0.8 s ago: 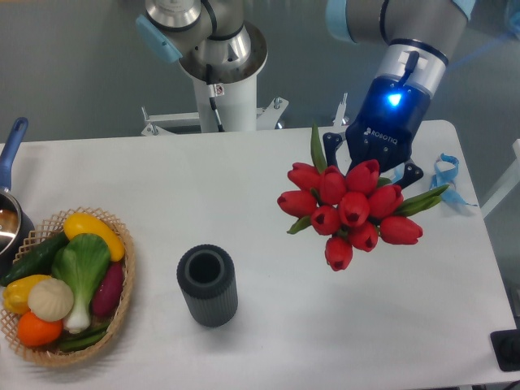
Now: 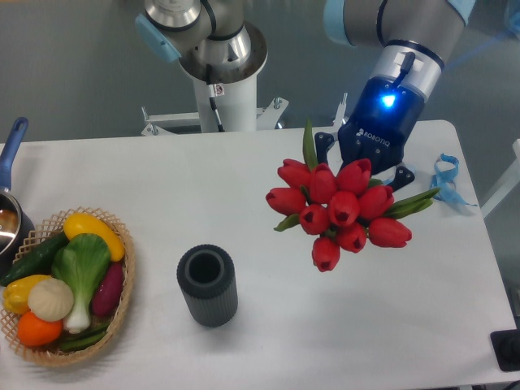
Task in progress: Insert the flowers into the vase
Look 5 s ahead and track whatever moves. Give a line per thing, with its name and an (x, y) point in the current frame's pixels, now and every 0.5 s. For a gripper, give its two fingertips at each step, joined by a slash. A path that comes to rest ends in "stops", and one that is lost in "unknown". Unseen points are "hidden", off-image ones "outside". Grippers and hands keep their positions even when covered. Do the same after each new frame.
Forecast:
red tulip bouquet: (340, 206) (274, 204) (210, 195) (182, 184) (182, 194) (191, 218) (199, 239) (204, 255) (206, 260) (207, 264) (208, 266)
gripper: (341, 224)/(326, 217) (293, 234)/(279, 226) (216, 231)/(206, 220) (187, 218)/(179, 207) (188, 229)/(180, 219) (192, 241)/(185, 230) (202, 261)/(194, 251) (209, 271)/(201, 261) (210, 274)/(199, 259) (236, 282)/(202, 239) (263, 279)/(225, 242)

